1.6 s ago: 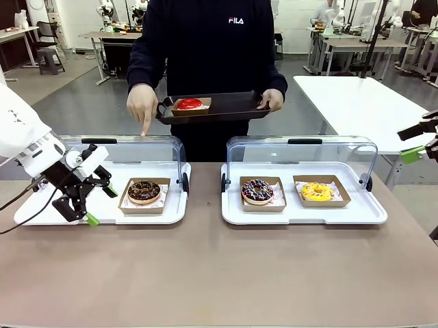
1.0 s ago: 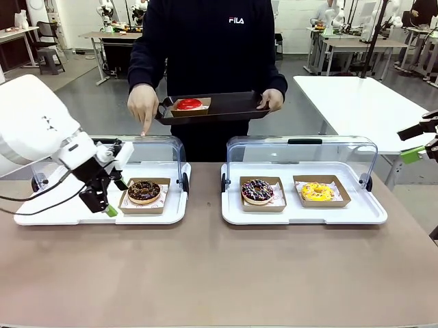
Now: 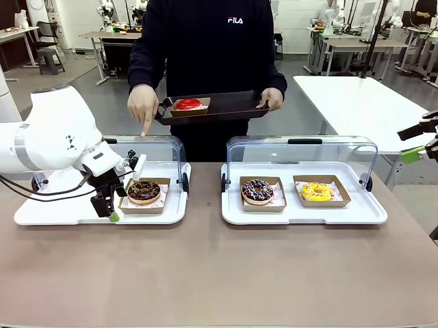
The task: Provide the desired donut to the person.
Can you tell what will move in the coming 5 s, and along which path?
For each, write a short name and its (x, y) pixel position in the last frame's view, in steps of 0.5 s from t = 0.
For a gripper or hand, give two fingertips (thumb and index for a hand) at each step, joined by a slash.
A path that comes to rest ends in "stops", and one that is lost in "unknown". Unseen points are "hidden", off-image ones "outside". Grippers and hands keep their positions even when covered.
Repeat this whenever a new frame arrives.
chocolate donut in cardboard box: (144, 195) (144, 195) (144, 195) (141, 193) (140, 190) (135, 189) (121, 186) (108, 182) (99, 171) (91, 160) (89, 158)
hand on the left: (155, 114)/(144, 135) (154, 115)/(143, 135) (154, 115)/(143, 135) (154, 115)/(143, 135) (154, 115)/(143, 135) (154, 114)/(145, 132) (153, 111)/(148, 126) (153, 109)/(152, 120) (157, 109)/(153, 118) (162, 109)/(154, 115) (151, 108)/(142, 119)
robot's left gripper: (116, 220)/(124, 197) (120, 217)/(128, 196) (121, 216)/(127, 201) (124, 212)/(126, 208) (125, 208)/(125, 208) (121, 203)/(121, 203) (108, 210)/(109, 209) (68, 198)/(69, 198) (50, 180)/(50, 179) stops

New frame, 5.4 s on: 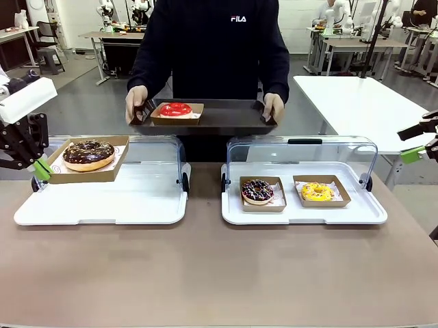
chocolate donut in cardboard box: (89, 159) (89, 159) (89, 159) (94, 154) (174, 117) (229, 102) (238, 115) (236, 119) (235, 122) (235, 122) (233, 118)
black serving tray: (204, 116) (205, 126) (205, 126) (205, 126) (204, 126) (204, 126) (204, 126) (204, 126) (204, 126) (204, 126) (203, 120)
red donut in cardboard box: (177, 113) (177, 126) (178, 126) (177, 126) (177, 126) (177, 126) (177, 126) (177, 126) (177, 126) (177, 125) (176, 120)
hand on the left: (139, 107)/(130, 123) (138, 118)/(133, 133) (138, 120)/(133, 133) (138, 121)/(133, 132) (138, 121)/(133, 132) (138, 121)/(133, 132) (138, 121)/(133, 132) (138, 121)/(133, 132) (138, 121)/(133, 132) (138, 120)/(133, 131) (142, 115)/(135, 125)
hand on the right: (266, 117)/(274, 123) (268, 125)/(278, 134) (268, 126)/(279, 135) (267, 126)/(277, 134) (266, 126)/(277, 133) (268, 122)/(277, 133) (270, 117)/(277, 133) (271, 117)/(277, 133) (271, 117)/(277, 133) (271, 116)/(277, 133) (268, 112)/(276, 131)
robot's left gripper: (48, 177)/(48, 177) (48, 177)/(48, 177) (48, 177)/(48, 177) (56, 170)/(56, 170) (152, 109)/(152, 108) (213, 104)/(213, 104) (220, 123)/(220, 123) (215, 130)/(222, 119) (212, 129)/(222, 114) (207, 128)/(218, 113) (207, 129)/(218, 115)

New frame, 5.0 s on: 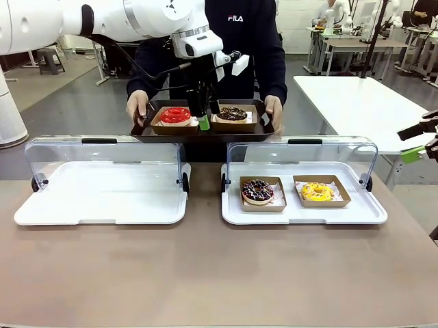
chocolate donut in cardboard box: (233, 118) (245, 112) (257, 107) (274, 100) (302, 90) (320, 92) (341, 104) (356, 112) hidden hidden hidden
black serving tray: (203, 120) (220, 117) (237, 113) (259, 108) (301, 100) (328, 102) (351, 114) (366, 122) (369, 124) stops
red donut in cardboard box: (176, 120) (196, 117) (217, 114) (244, 110) (299, 103) (333, 105) (360, 118) (377, 126) (381, 127) stops
hand on the left: (142, 115)/(135, 125) (166, 114)/(160, 124) (189, 112)/(184, 123) (220, 110)/(216, 121) (288, 109)/(287, 116) (335, 113)/(330, 120) (366, 126)/(360, 133) (387, 134)/(379, 141) (393, 136)/(386, 142) outside outside
hand on the right: (268, 112)/(276, 131) (274, 106)/(281, 120) (281, 100)/(287, 109) (292, 92)/(298, 96) (304, 81)/(310, 83) (310, 81)/(315, 83) (327, 91)/(329, 94) outside outside outside outside
robot's left gripper: (207, 129)/(218, 115) (207, 129)/(218, 115) (207, 130)/(218, 115) (181, 99)/(186, 89) (99, 121)/(99, 107) (53, 176)/(57, 155) (35, 179)/(43, 158) (25, 171)/(30, 149) (23, 160)/(24, 138) (25, 154)/(24, 133) (26, 154)/(25, 133)

